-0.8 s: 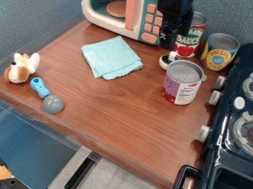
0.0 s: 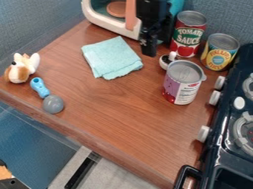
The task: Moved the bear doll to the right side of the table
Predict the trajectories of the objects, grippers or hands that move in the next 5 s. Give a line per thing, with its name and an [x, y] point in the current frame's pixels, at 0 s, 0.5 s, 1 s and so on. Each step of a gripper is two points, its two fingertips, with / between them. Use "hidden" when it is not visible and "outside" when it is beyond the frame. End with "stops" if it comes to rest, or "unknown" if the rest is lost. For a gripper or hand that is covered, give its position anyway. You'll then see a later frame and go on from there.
white and brown plush toy: [22, 68] [22, 68] [22, 68] [22, 68] [24, 69] [26, 69] [34, 66] [40, 58] [64, 46] [125, 84] [153, 117]
black robot gripper: [149, 55]/[165, 41] [102, 56]/[115, 38] [63, 65]/[72, 46] [27, 70]/[32, 50] [22, 75]/[24, 56] [24, 81]/[26, 64] [30, 80]/[32, 66] [35, 70]/[37, 56] [58, 58]/[62, 45] [113, 94]/[121, 80] [142, 126]/[151, 112]

